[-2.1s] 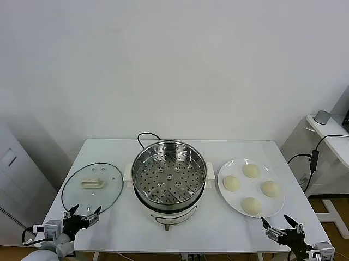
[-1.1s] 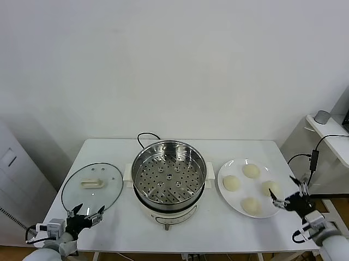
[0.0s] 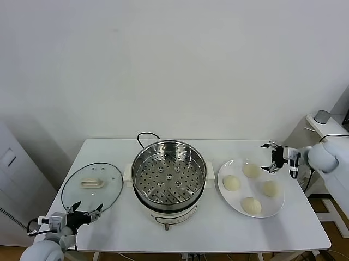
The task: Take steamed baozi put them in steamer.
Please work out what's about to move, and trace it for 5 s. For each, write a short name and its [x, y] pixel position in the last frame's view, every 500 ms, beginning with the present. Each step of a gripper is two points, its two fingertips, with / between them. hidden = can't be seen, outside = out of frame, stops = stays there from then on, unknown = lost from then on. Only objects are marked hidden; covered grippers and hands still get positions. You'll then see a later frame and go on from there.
white baozi: [251, 171] [251, 171] [251, 171] [251, 171] [251, 171] [251, 159] [225, 130] [184, 128] [173, 148] [172, 158] [169, 160]
robot's right gripper: [261, 149]/[261, 167] [254, 154]/[258, 171] [251, 159]/[257, 175] [250, 165]/[254, 177] [251, 168]/[254, 177] [248, 152]/[252, 161] [213, 123]/[220, 133] [175, 131]/[186, 137] [169, 151]/[181, 155] [166, 160]/[177, 162] [164, 162]/[177, 164]

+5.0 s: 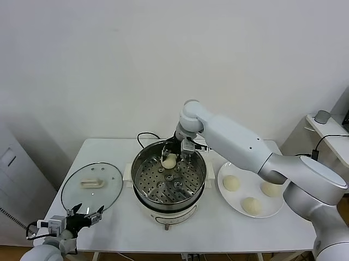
white baozi: [231, 183] [231, 183] [231, 183] [231, 183] [231, 183] [231, 183] [231, 183] [231, 183] [233, 179] [234, 162] [214, 148]
robot's right gripper: [164, 162]/[177, 164] [163, 155]/[183, 160] [195, 139]/[214, 150] [224, 143]/[237, 159] [233, 160]/[243, 176] [232, 169]/[241, 186] [231, 174]/[238, 190] [229, 179]/[235, 191] [233, 176]/[237, 186] [234, 155]/[238, 165] [211, 141]/[214, 152]

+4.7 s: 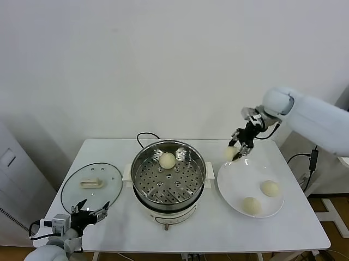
white baozi: [232, 153] [201, 145] [176, 156] [155, 166] [152, 174] stops
robot's right gripper: [227, 148]/[231, 159] [197, 142]/[199, 153] [167, 152]/[168, 163] [156, 164]/[156, 175] [154, 170]/[154, 181] [154, 163]/[154, 181] [187, 146]/[191, 165] [238, 159]/[246, 178] [254, 177]/[263, 196] [254, 189]/[262, 209] [250, 197]/[257, 213]

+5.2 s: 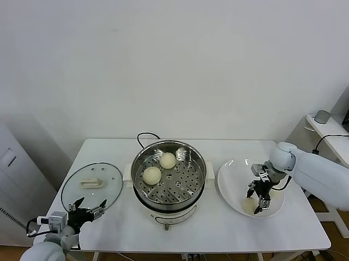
white baozi: [251, 206] [253, 198] [240, 167] [210, 139] [179, 157] [167, 181] [167, 189] [167, 195] stops
robot's right gripper: [250, 199]/[256, 213] [252, 198]/[257, 209] [240, 156]/[245, 167] [204, 135]/[213, 145] [173, 157]/[185, 163] [161, 182]/[175, 183] [162, 197]/[176, 196] [158, 183]/[181, 184] [197, 145]/[216, 157] [247, 152]/[262, 168] [266, 166]/[279, 183]

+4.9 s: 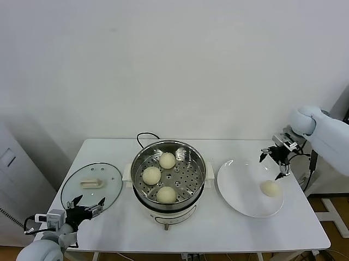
white baozi: [270, 189] [270, 189] [270, 189] [270, 188] [272, 173] [244, 154] [207, 147] [191, 158] [188, 169] [188, 173] [188, 173]
robot's right gripper: [263, 164]/[277, 181] [269, 174]/[280, 191] [265, 180]/[275, 196] [268, 186]/[273, 193] [268, 170]/[272, 178] [240, 151]/[244, 160] [205, 146]/[207, 155] [190, 156]/[191, 165] [189, 167]/[190, 177] [189, 166]/[189, 181] [188, 147]/[186, 166]

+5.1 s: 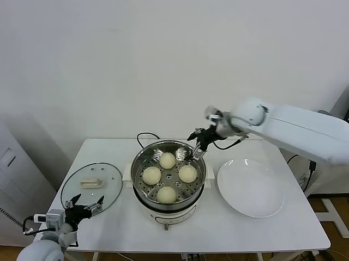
glass lid with cream handle: [92, 189] [92, 189] [92, 189] [92, 189] [92, 189] [92, 189] [92, 189] [92, 189] [88, 187] [83, 172] [80, 159]
robot's left gripper: [80, 196]/[102, 198] [81, 193]/[102, 194] [74, 190]/[96, 193] [68, 179]/[87, 189] [78, 174]/[89, 188] [80, 175]/[86, 189] [84, 171]/[88, 183] [87, 168]/[90, 178] [87, 172]/[88, 174] [78, 159]/[79, 160] [85, 136]/[86, 137]
robot's right gripper: [191, 142]/[187, 160] [215, 121]/[202, 134] [237, 129]/[220, 135] [260, 160]/[241, 161] [273, 179]/[253, 178] [272, 184]/[252, 182] [271, 185]/[251, 184] [271, 185]/[251, 184] [270, 185]/[250, 183] [271, 182]/[251, 180] [271, 179]/[251, 177]

